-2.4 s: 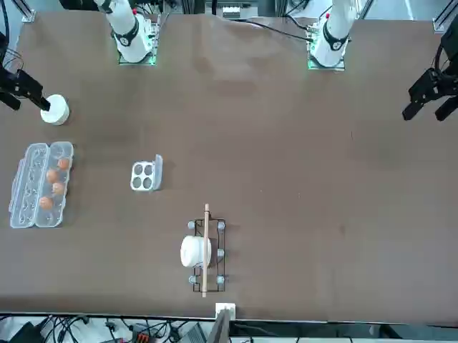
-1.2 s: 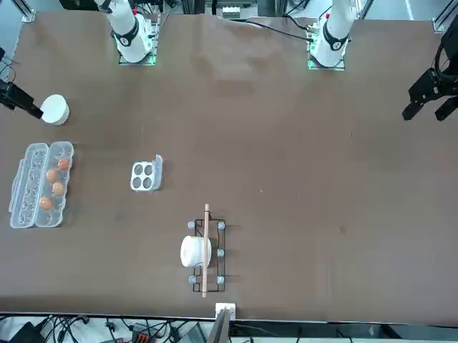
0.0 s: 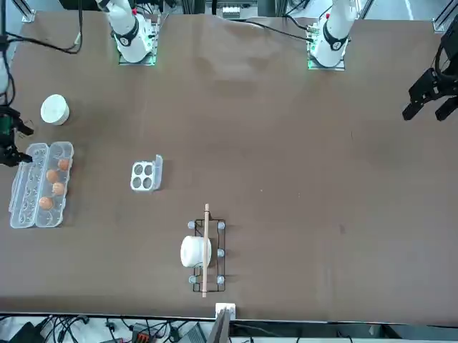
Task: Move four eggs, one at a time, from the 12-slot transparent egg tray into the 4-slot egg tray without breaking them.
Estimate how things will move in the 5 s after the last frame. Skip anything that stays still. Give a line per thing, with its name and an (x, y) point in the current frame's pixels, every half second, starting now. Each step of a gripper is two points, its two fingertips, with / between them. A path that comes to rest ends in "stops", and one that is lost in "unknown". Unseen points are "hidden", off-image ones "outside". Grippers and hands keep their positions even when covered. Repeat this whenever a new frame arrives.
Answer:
reddish-brown egg: (63, 164) (63, 164) (63, 164) (63, 164) (63, 164) (63, 164) (63, 164) (64, 164) (59, 162) (58, 159) (77, 163)
left gripper: (33, 132)/(32, 159) (50, 140)/(46, 165) (59, 148)/(55, 171) (61, 151)/(57, 174) (63, 152)/(59, 174) (66, 153)/(62, 175) (67, 155)/(64, 174) (68, 156)/(64, 172) (61, 153)/(58, 169) (60, 150)/(58, 168) (80, 153)/(77, 172)

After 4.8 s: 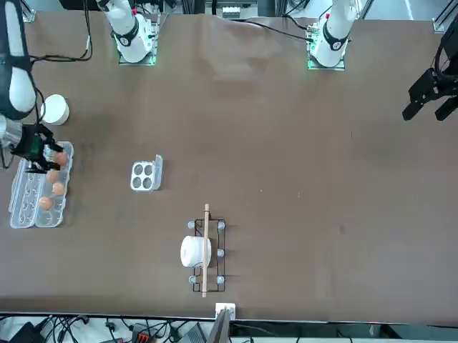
reddish-brown egg: (60, 159) (94, 167) (115, 169) (132, 169) (145, 168) stops
left gripper: (63, 149)/(60, 168) (97, 157)/(94, 176) (118, 160)/(115, 178) (134, 160)/(131, 178) (148, 160)/(145, 176) (149, 160)/(147, 174) (148, 161)/(146, 175) (140, 157)/(135, 179) (115, 158)/(112, 184) (84, 156)/(83, 182) (57, 154)/(59, 179)

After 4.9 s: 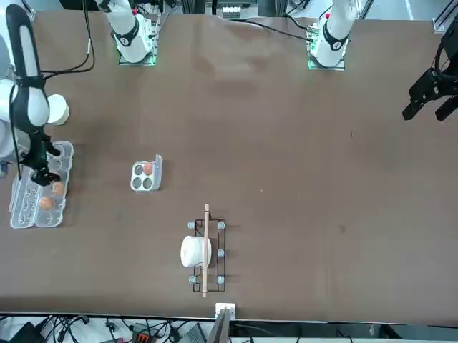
left gripper: (59, 153)/(60, 179) (52, 157)/(54, 181) (47, 167)/(49, 191) (52, 173)/(52, 197) (56, 174)/(55, 198) (59, 176)/(58, 199) (59, 177)/(59, 199) (61, 178)/(60, 199) (62, 180)/(61, 198) (61, 181)/(60, 198) (52, 179)/(52, 197)

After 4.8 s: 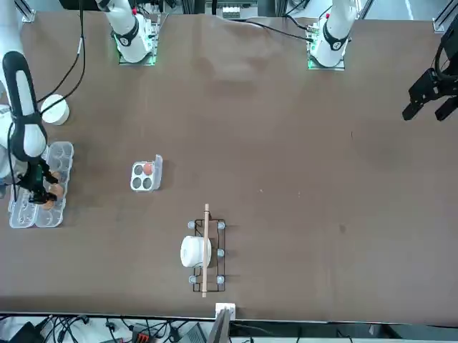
light brown egg: (57, 190) (45, 186) (58, 186) (86, 187) (113, 189) (139, 191) (142, 187) (145, 182) stops
left gripper: (58, 182)/(57, 199) (47, 177)/(46, 194) (59, 177)/(59, 196) (87, 177)/(87, 197) (114, 179)/(115, 198) (140, 182)/(141, 199) (142, 178)/(144, 195) (145, 174)/(147, 191) (144, 173)/(146, 189) (143, 171)/(145, 191) (141, 169)/(143, 194)

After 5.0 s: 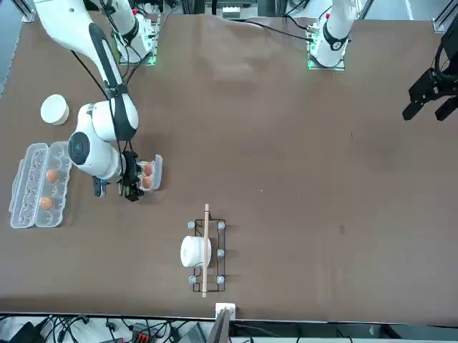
left gripper: (141, 169)/(143, 194) (114, 169)/(117, 195) (81, 171)/(82, 197) (44, 170)/(45, 196) (44, 178)/(43, 203) (43, 186)/(41, 210) (44, 190)/(41, 214) (47, 192)/(43, 216) stops

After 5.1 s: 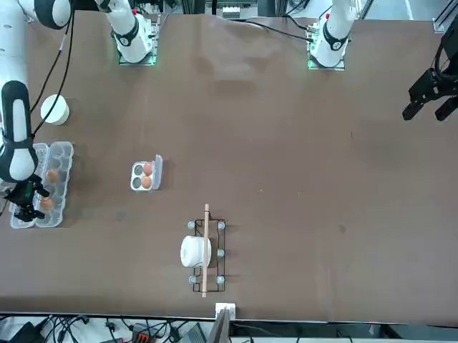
light brown egg: (46, 203) (46, 203) (46, 204) (42, 206) (37, 202) (48, 191) (81, 182) (115, 180) (119, 180) (123, 181) (128, 180)
left gripper: (49, 194)/(44, 217) (50, 195)/(45, 215) (49, 196)/(45, 213) (45, 197)/(41, 214) (40, 193)/(36, 212) (50, 181)/(48, 201) (82, 172)/(83, 192) (114, 170)/(117, 189) (120, 171)/(122, 189) (126, 171)/(127, 189) (131, 171)/(132, 188)

